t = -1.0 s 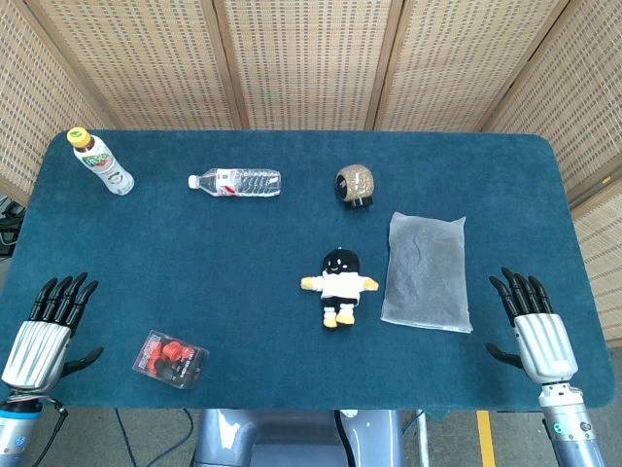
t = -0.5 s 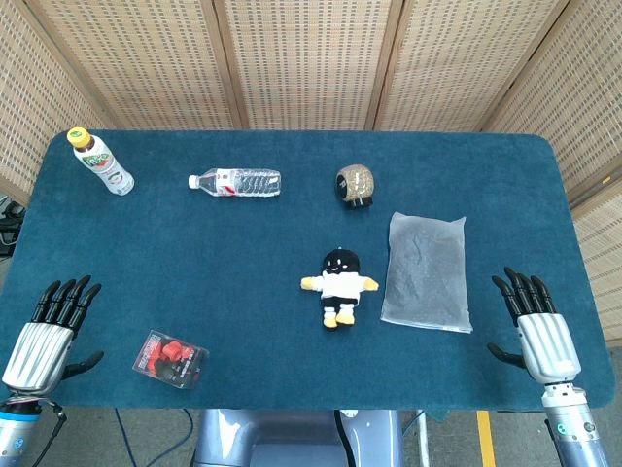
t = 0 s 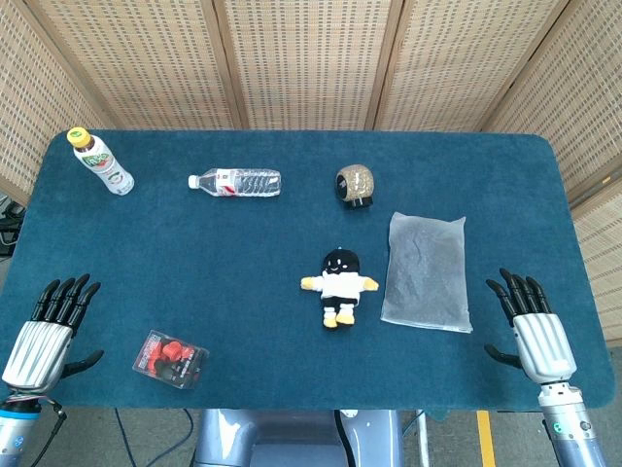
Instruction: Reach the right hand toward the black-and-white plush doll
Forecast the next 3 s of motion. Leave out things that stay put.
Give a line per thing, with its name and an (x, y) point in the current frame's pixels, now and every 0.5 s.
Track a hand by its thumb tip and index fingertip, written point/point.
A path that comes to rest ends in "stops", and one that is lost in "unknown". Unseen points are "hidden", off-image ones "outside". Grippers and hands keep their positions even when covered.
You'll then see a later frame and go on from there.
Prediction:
right robot hand: (485, 345)/(487, 281) (449, 332)/(443, 279) (394, 310)/(389, 272) (366, 301)/(366, 267) (364, 299)/(362, 267) (365, 294)/(364, 273) (368, 291)/(366, 277)

